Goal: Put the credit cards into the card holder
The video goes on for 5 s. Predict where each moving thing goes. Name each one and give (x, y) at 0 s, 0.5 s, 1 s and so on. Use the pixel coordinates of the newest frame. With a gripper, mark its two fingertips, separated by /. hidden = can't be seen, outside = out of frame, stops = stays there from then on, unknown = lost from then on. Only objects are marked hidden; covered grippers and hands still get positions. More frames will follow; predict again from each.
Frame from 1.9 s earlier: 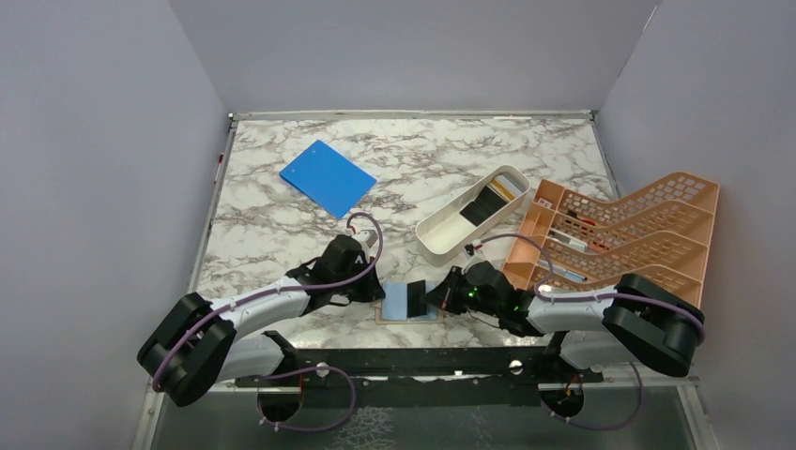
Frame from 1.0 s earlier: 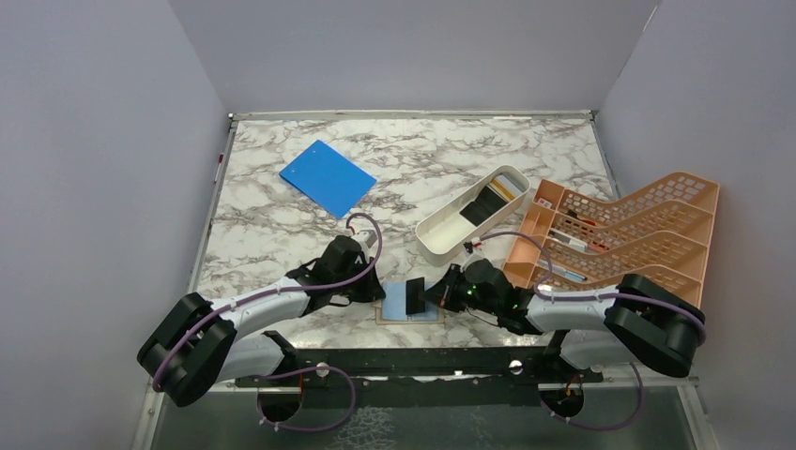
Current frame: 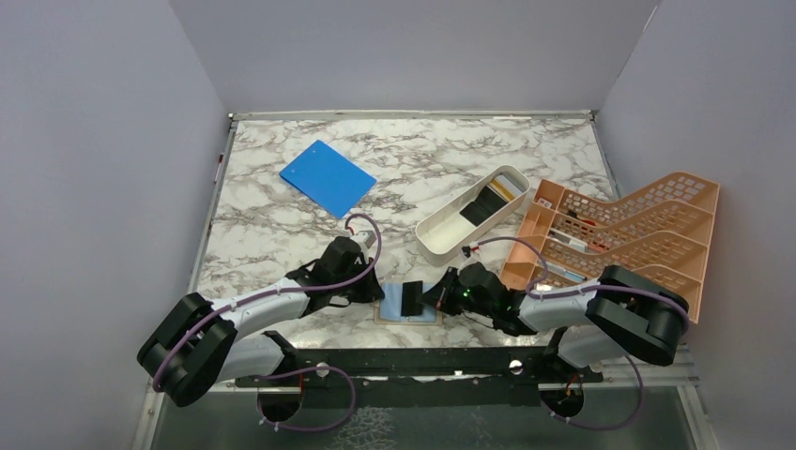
black credit card: (412, 298) (412, 301) (410, 301) (407, 302) (401, 303) (399, 303) (398, 303) (391, 303) stops
robot's left gripper: (384, 295)/(384, 295) (385, 294)/(385, 294) (385, 294)/(385, 294) (386, 295)/(386, 295) (386, 296)/(387, 296) (386, 295)/(388, 295) (384, 294)/(388, 294) (375, 284)/(381, 284) (369, 257)/(391, 258) (363, 251)/(394, 259) (358, 249)/(390, 260)
robot's right gripper: (418, 299)/(418, 299) (419, 302)/(419, 302) (416, 301)/(416, 301) (406, 303)/(415, 305) (408, 305)/(413, 306) (405, 304)/(412, 304) (402, 304)/(413, 304) (398, 304)/(403, 304) (397, 263)/(415, 258) (464, 191)/(483, 184) (478, 195)/(499, 184)

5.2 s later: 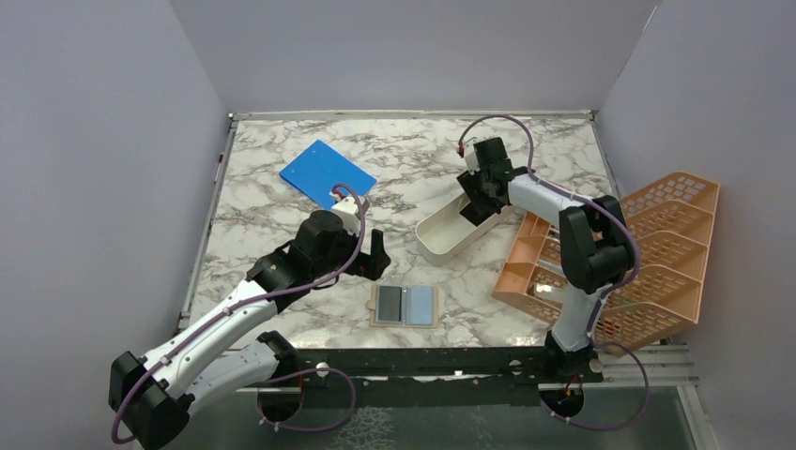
black credit card: (490, 201) (490, 201) (490, 201) (491, 201) (492, 200) (493, 198) (496, 195) (482, 189) (454, 213) (442, 237) (439, 239)
robot's left gripper: (358, 248)/(389, 259) (357, 247)/(388, 259) (357, 246)/(388, 258) (357, 245)/(388, 257) (357, 245)/(388, 257) (357, 245)/(388, 257) (358, 245)/(388, 256) (381, 250)/(399, 252) (408, 234)/(420, 234) (416, 229)/(426, 229) (429, 232)/(433, 232)
robot's right gripper: (480, 200)/(499, 187) (487, 194)/(506, 179) (488, 194)/(504, 182) (492, 192)/(501, 185) (496, 189)/(501, 185) (500, 185)/(500, 184) (495, 182)/(495, 182) (488, 172)/(488, 172) (460, 210)/(460, 210) (455, 225)/(455, 225) (452, 227)/(452, 227)

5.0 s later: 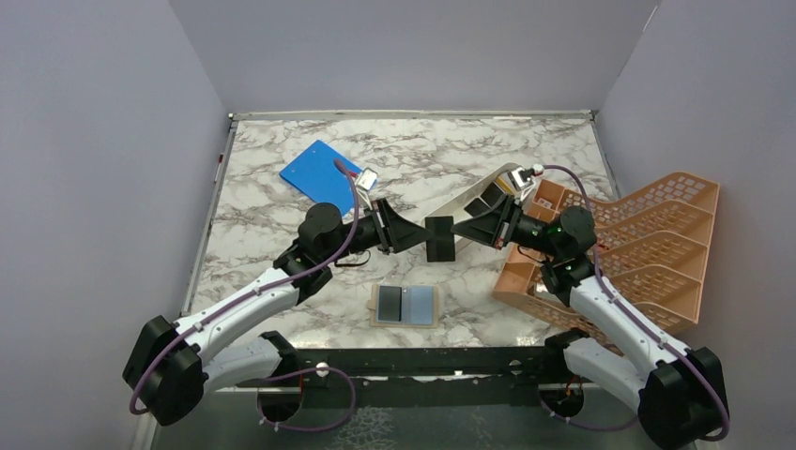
black credit card: (439, 239) (429, 254) (404, 290) (397, 301) stops
robot's left gripper: (430, 232)/(433, 232) (424, 249)/(424, 249) (399, 290)/(399, 290) (394, 295)/(394, 295) stops
robot's right gripper: (452, 227)/(452, 227) (450, 237)/(453, 237) (445, 270)/(452, 270) (434, 297)/(440, 297) stops

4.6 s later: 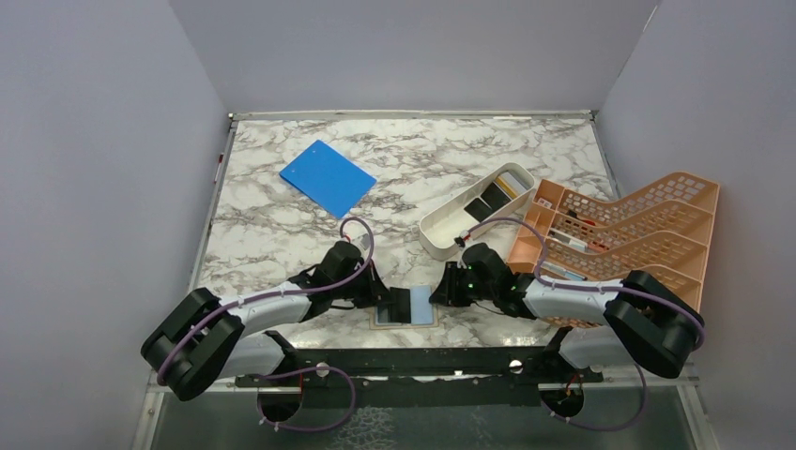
black credit card: (399, 305) (400, 304) (400, 303) (398, 303) (403, 305) (408, 306) (412, 306) (417, 303) (422, 300) (423, 300) hidden
robot's left gripper: (395, 299)/(395, 299) (396, 297)/(396, 297) (398, 297)/(398, 297) (391, 298)/(399, 296) (400, 299)/(402, 298) (401, 298)/(412, 296) (401, 298)/(411, 297) (409, 299)/(416, 298) (407, 290)/(417, 288) (378, 273)/(389, 270) (363, 283)/(373, 279)
robot's right gripper: (430, 299)/(435, 298) (430, 298)/(434, 298) (429, 298)/(434, 298) (433, 300)/(439, 300) (431, 302)/(433, 302) (430, 302)/(432, 302) (431, 303)/(433, 303) (431, 300)/(433, 300) (433, 288)/(438, 288) (406, 295)/(414, 294) (374, 305)/(394, 299)

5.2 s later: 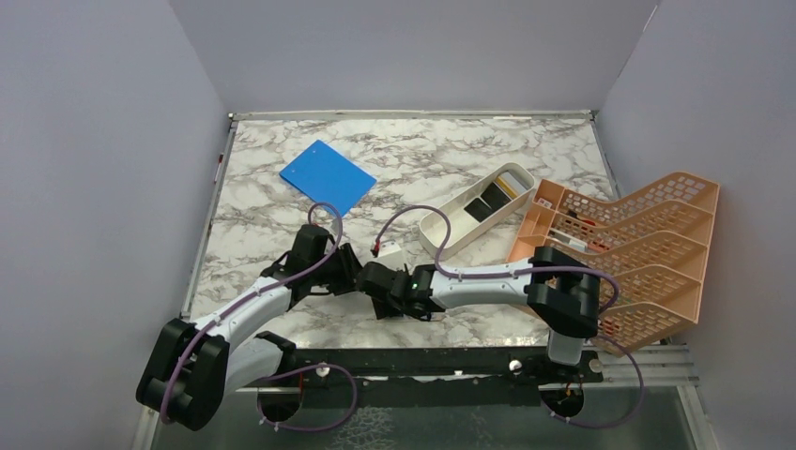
black credit card: hidden (392, 300) (392, 300) (393, 299) (396, 298) (398, 296) (401, 295) (404, 294) (407, 292) hidden (434, 297)
robot's left gripper: (365, 284)/(374, 280) (367, 283)/(373, 280) (373, 284)/(374, 283) (376, 285)/(377, 284) (382, 285)/(383, 285) (387, 286)/(389, 286) (390, 285)/(396, 284) stops
robot's right gripper: (380, 307)/(396, 301) (392, 304)/(392, 304) (400, 297)/(402, 297) (405, 295)/(407, 294) (404, 295)/(406, 294) (412, 292)/(416, 291) (419, 291)/(426, 289) (402, 293)/(422, 289) (397, 295)/(417, 291) (402, 293)/(418, 291) (436, 292)/(452, 291)

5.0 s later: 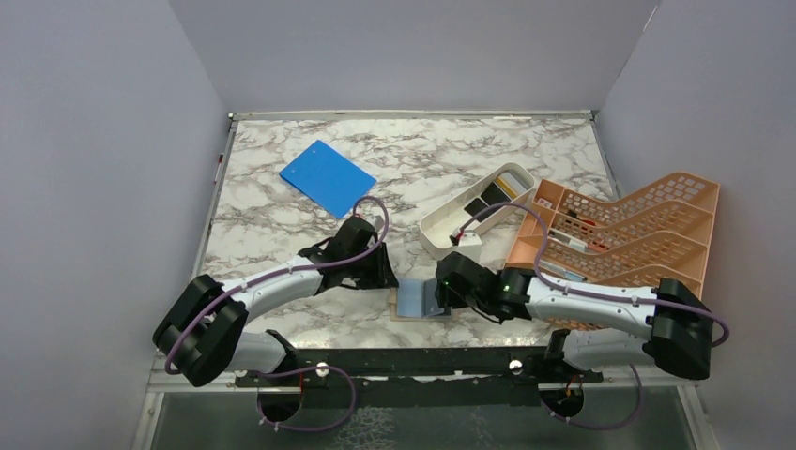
black credit card: (495, 196) (495, 196) hidden hidden hidden (497, 195) (500, 192) (500, 188) (496, 182) (483, 192) (462, 206)
robot's left gripper: (392, 285)/(398, 284) (390, 282)/(398, 282) (389, 259)/(397, 260) (382, 255)/(391, 258) (374, 252)/(385, 256) (372, 251)/(384, 255) (372, 252)/(384, 255) (372, 252)/(384, 255) (373, 255)/(385, 258) (381, 269)/(391, 270) (407, 255)/(415, 256)
robot's right gripper: (437, 292)/(453, 291) (438, 273)/(458, 269) (464, 200)/(485, 195) (488, 181)/(514, 171) (491, 193)/(515, 179) (497, 193)/(517, 183) (504, 186)/(511, 182) (507, 181)/(507, 181) (498, 175)/(498, 175) (489, 186)/(489, 186) (474, 191)/(474, 191)

